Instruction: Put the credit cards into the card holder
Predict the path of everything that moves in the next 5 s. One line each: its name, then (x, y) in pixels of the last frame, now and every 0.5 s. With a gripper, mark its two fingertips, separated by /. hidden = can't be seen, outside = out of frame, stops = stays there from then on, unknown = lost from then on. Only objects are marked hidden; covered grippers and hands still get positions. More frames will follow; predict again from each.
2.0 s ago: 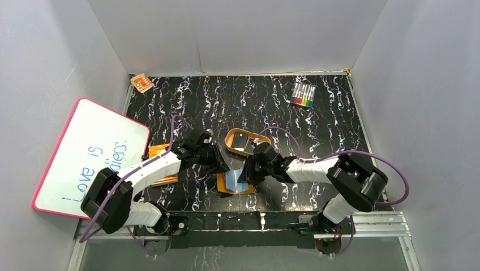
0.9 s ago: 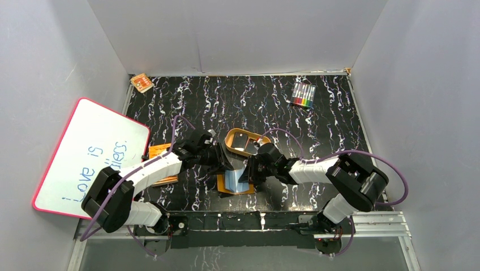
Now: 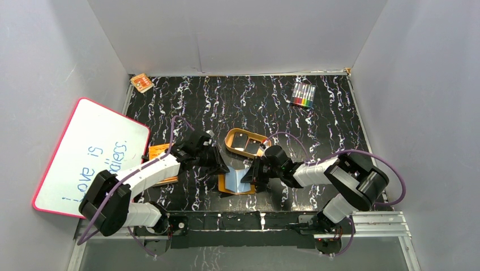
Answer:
robot's right gripper: (242, 180)/(243, 181) (240, 179)/(244, 181) (250, 179)/(260, 181) (243, 175)/(250, 175) (242, 179)/(247, 180) (245, 180)/(247, 181) (246, 180)/(248, 181) (246, 180)/(248, 181) (245, 177)/(253, 179) (251, 174)/(261, 176) (247, 168)/(254, 167)

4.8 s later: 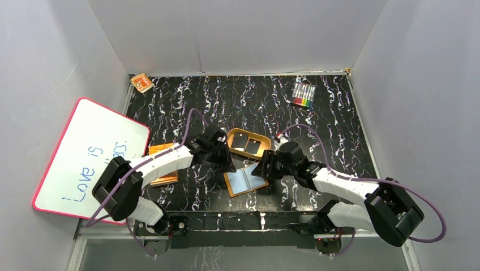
robot's left gripper: (235, 171)/(236, 171) (232, 174)/(233, 173) (232, 175)/(233, 174) (231, 177)/(233, 176) (235, 176)/(238, 175) (244, 173)/(248, 172) (248, 173)/(251, 172) (249, 173)/(252, 171) (248, 173)/(252, 171) (243, 172)/(252, 169) (234, 173)/(245, 169)
robot's right gripper: (252, 173)/(261, 174) (250, 171)/(256, 171) (255, 174)/(257, 174) (255, 174)/(257, 175) (254, 175)/(257, 175) (253, 175)/(257, 175) (258, 177)/(268, 178) (256, 175)/(268, 173) (248, 179)/(260, 176) (257, 179)/(262, 178) (260, 179)/(263, 179)

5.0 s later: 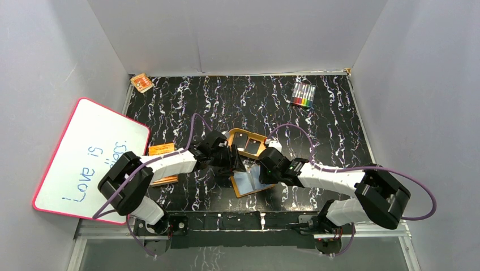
robot's left gripper: (234, 174)/(245, 170) (235, 175)/(246, 171) (240, 173)/(250, 169) (245, 171)/(254, 167) (251, 166)/(259, 163) (253, 166)/(262, 163) (243, 167)/(253, 163) (234, 177)/(243, 174) (240, 172)/(248, 170) stops
robot's right gripper: (260, 179)/(263, 179) (260, 179)/(263, 179) (259, 179)/(262, 179) (259, 180)/(268, 180) (263, 176)/(272, 175) (255, 180)/(258, 180) (262, 181)/(266, 181) (260, 182)/(263, 183) stops

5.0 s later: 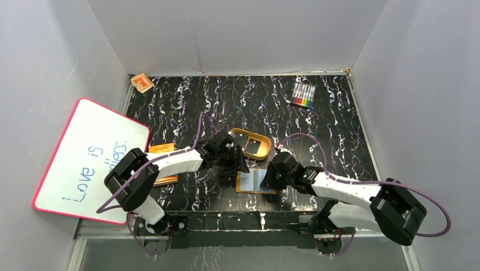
robot's left gripper: (238, 174)/(249, 171) (235, 169)/(246, 166) (223, 162)/(236, 159) (206, 166)/(220, 162) (203, 170)/(217, 166) (202, 170)/(216, 166) (202, 171)/(216, 167) (202, 171)/(216, 167) (202, 171)/(216, 167) (202, 166)/(216, 161) (198, 156)/(211, 151)
robot's right gripper: (261, 185)/(264, 186) (265, 180)/(272, 181) (256, 151)/(265, 152) (243, 134)/(254, 137) (240, 138)/(250, 141) (242, 140)/(247, 142) (244, 141)/(247, 142) (247, 141)/(248, 142) (248, 139)/(248, 139) (250, 136)/(250, 136) (254, 136)/(254, 136)

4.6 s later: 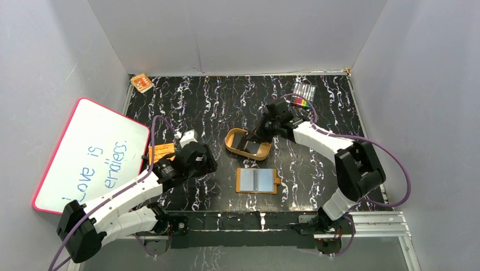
black credit card: (246, 141) (251, 156) (257, 171) (261, 183) (260, 183) (260, 182) (259, 180) (258, 179) (258, 178) (256, 178) (253, 180)
robot's left gripper: (202, 168)/(216, 164) (199, 157)/(212, 152) (203, 160)/(217, 156) (221, 173)/(234, 170) (232, 174)/(243, 171) (230, 175)/(241, 173) stops
robot's right gripper: (248, 138)/(248, 138) (255, 134)/(255, 134) (265, 153)/(265, 153) (269, 177)/(269, 177) (264, 180)/(264, 180) (264, 178)/(264, 178) (264, 178)/(264, 178) (263, 176)/(263, 176) (263, 176)/(263, 176) (262, 175)/(262, 175) (258, 176)/(258, 176)

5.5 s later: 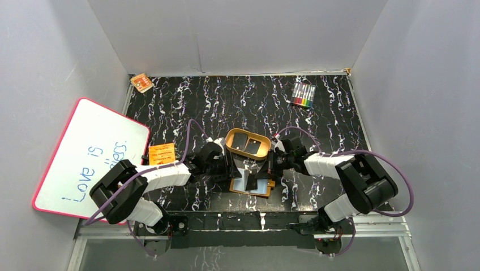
black credit card: (252, 180) (252, 179) (252, 178) (249, 180) (246, 179) (245, 179) (245, 179) (241, 180) stops
robot's left gripper: (232, 178)/(241, 176) (232, 178)/(241, 176) (233, 178)/(241, 176) (233, 180)/(239, 178) (229, 181)/(235, 179) (221, 181)/(227, 179) (224, 180)/(230, 179) (227, 182)/(231, 181) (225, 183)/(229, 182) (210, 177)/(222, 173) (206, 173)/(220, 168)
robot's right gripper: (256, 176)/(256, 176) (258, 176)/(258, 176) (259, 176)/(259, 176) (253, 178)/(253, 178) (248, 176)/(254, 179) (253, 177)/(254, 177) (252, 180)/(252, 180) (246, 181)/(246, 181) (243, 179)/(243, 179) (244, 156)/(258, 157) (243, 138)/(254, 142)

